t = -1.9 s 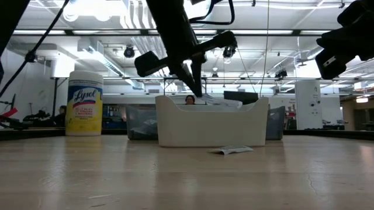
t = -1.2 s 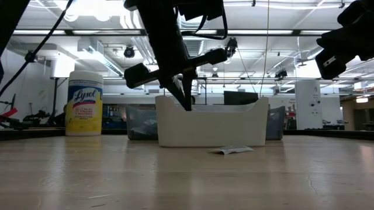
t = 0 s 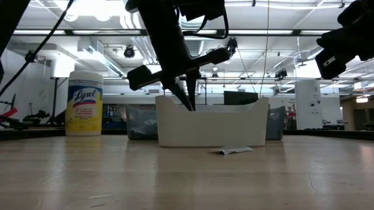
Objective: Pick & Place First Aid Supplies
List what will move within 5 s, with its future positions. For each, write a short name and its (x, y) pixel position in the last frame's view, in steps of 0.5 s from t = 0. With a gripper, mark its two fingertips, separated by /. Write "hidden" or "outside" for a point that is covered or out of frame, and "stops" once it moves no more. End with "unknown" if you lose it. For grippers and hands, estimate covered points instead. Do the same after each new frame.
robot's left gripper: (193, 109)/(194, 109) (189, 110)/(201, 106) (213, 78)/(225, 73) (225, 59)/(239, 49) (222, 41)/(238, 27) (215, 16)/(230, 1) (219, 14)/(229, 4) (192, 18)/(199, 7) (129, 33)/(129, 24) (102, 42)/(100, 33) (95, 43)/(91, 35)
robot's right gripper: (321, 39)/(318, 42) (321, 39)/(318, 42) (321, 39)/(318, 42) (321, 39)/(318, 42) (321, 39)/(318, 42) (321, 38)/(318, 41) (321, 38)/(318, 41) (321, 27)/(318, 30) (321, 2)/(318, 6) outside outside

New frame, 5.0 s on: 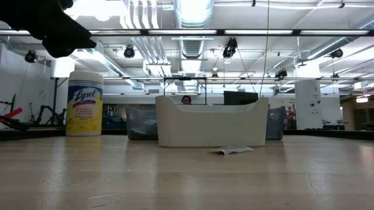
robot's left gripper: (95, 43)/(91, 35) (88, 45)/(83, 37) (86, 43)/(80, 35) (74, 30)/(63, 19) (74, 39)/(63, 29) (73, 47)/(62, 36) (72, 49)/(62, 37) (68, 51)/(56, 40) (43, 27)/(22, 13) (23, 18)/outside (18, 16)/outside
robot's right gripper: outside outside outside outside (237, 2)/(244, 15) (234, 1)/(250, 20) (245, 32)/(266, 47) (230, 66)/(251, 77) (222, 86)/(245, 96) (212, 85)/(232, 94) (202, 91)/(218, 98)

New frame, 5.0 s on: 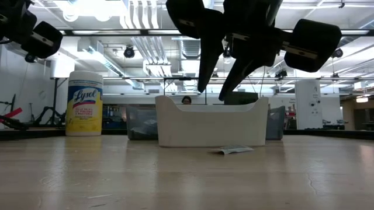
small white sachet: (231, 150) (231, 150) (231, 150) (231, 150) (231, 150) (232, 150) (241, 154) (252, 157) (263, 161) (265, 158) (263, 137)
robot's left gripper: (18, 16)/outside (13, 14)/outside (6, 13)/outside (3, 13)/outside (2, 12)/outside stops
robot's right gripper: (202, 91)/(218, 98) (216, 103)/(229, 107) (211, 121)/(223, 125) (213, 124)/(224, 127) (220, 137)/(231, 139) (222, 156)/(233, 158) (256, 163)/(268, 165) (266, 164)/(278, 165) (266, 167)/(276, 169) (275, 169)/(276, 169) (291, 137)/(291, 137)

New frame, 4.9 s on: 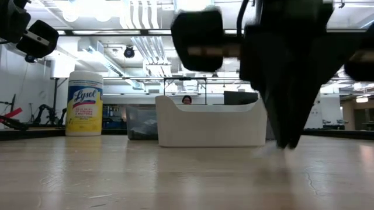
small white sachet: (274, 151) (221, 82) (166, 28) (167, 15) (189, 30) (206, 55) (209, 69) (202, 83) hidden hidden hidden
robot's left gripper: outside outside outside outside (46, 33)/(27, 21) (58, 37)/(42, 27) (61, 38)/(46, 29) (68, 41)/(55, 32) (72, 43)/(60, 35) stops
robot's right gripper: (284, 149)/(285, 149) (235, 79)/(235, 79) (162, 32)/(162, 32) (168, 21)/(168, 21) (195, 34)/(195, 34) (214, 61)/(214, 61) (219, 67)/(219, 67) (210, 83)/(210, 83) (209, 106)/(209, 106) (210, 114)/(210, 114) (211, 114)/(210, 114)

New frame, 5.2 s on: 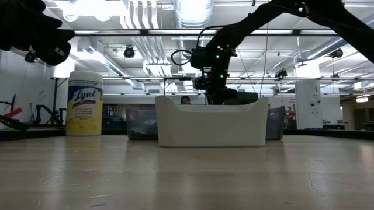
robot's left gripper: (73, 43)/(62, 35) (73, 44)/(62, 37) (73, 44)/(62, 36) (77, 44)/(68, 37) (83, 51)/(76, 45) (83, 51)/(77, 45) (84, 52)/(78, 46) (84, 42)/(76, 35) (88, 53)/(82, 48) (88, 56)/(82, 51) (88, 56)/(82, 51)
robot's right gripper: (211, 114)/(210, 114) (202, 82)/(202, 82) (219, 47)/(218, 48) (247, 40)/(246, 42) (278, 44)/(277, 47) (277, 50)/(276, 53) (292, 36)/(290, 40) (299, 39)/(297, 42) (297, 50)/(295, 53) stops

